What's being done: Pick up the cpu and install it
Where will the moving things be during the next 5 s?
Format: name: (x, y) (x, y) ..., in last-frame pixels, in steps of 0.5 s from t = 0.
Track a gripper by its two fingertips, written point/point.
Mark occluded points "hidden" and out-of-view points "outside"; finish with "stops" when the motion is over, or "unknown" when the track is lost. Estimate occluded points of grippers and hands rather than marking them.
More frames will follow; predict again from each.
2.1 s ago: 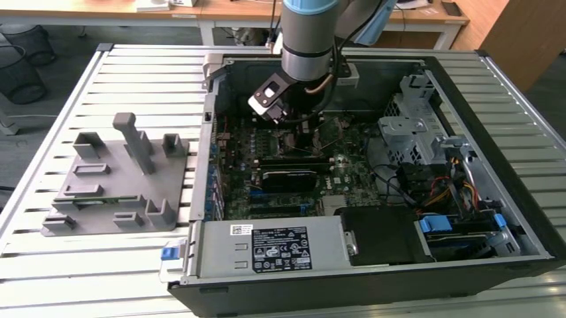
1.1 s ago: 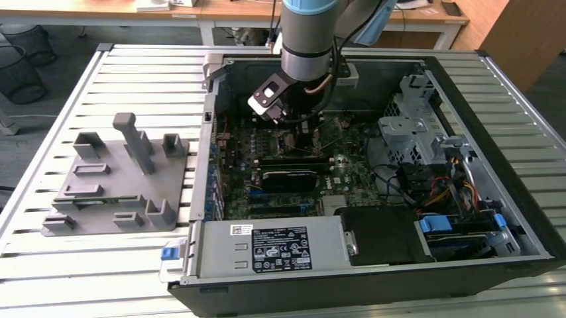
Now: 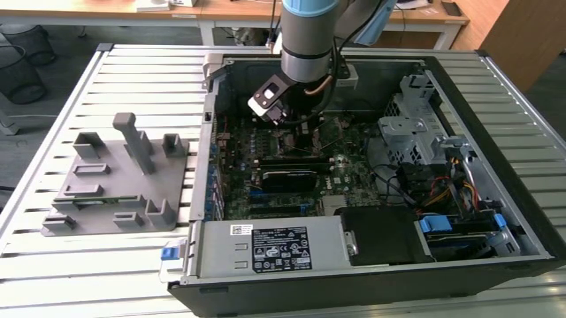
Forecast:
gripper: (298, 156)/(295, 141) (298, 156)/(295, 141) (298, 158)/(295, 138) (298, 157)/(295, 137) (298, 155)/(295, 135) (298, 151)/(296, 138) (298, 147)/(296, 140) (297, 143)/(297, 142) stops

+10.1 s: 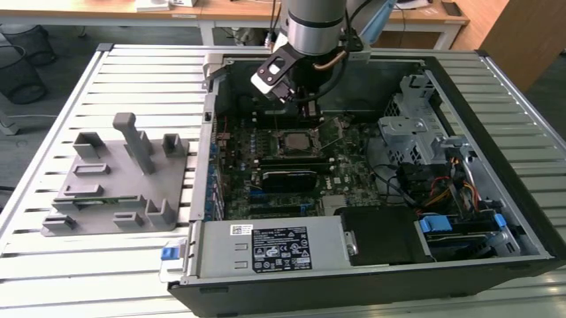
gripper: (302, 131)/(302, 131) (303, 131)/(303, 131) (306, 131)/(306, 131) (306, 130)/(306, 130) (306, 129)/(306, 129) (307, 130)/(307, 130) (311, 130)/(311, 130) (315, 130)/(315, 130) (317, 130)/(317, 130) (319, 130)/(319, 130) (322, 130)/(322, 130)

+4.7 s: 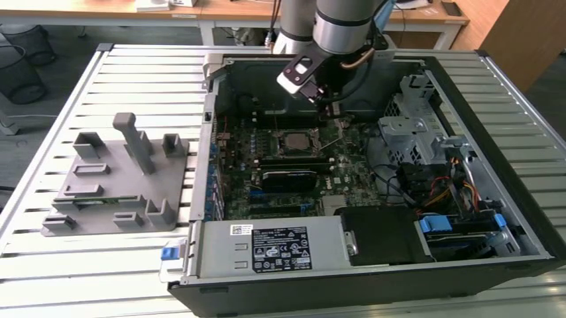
gripper: (321, 130)/(320, 130) (323, 130)/(323, 130) (325, 129)/(325, 129) (327, 129)/(327, 129) (329, 129)/(329, 129) (331, 129)/(331, 129) (333, 129)/(333, 129) (335, 129)/(335, 129) (337, 129)/(337, 128) stops

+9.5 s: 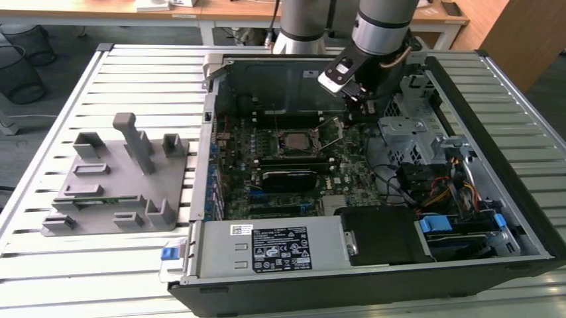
gripper: (348, 129)/(348, 129) (348, 130)/(347, 130) (347, 131)/(347, 131) (347, 131)/(347, 131) (346, 131)/(346, 131) (346, 131)/(345, 131) (344, 131)/(343, 131) (342, 131)/(342, 131) (340, 131)/(340, 131) stops

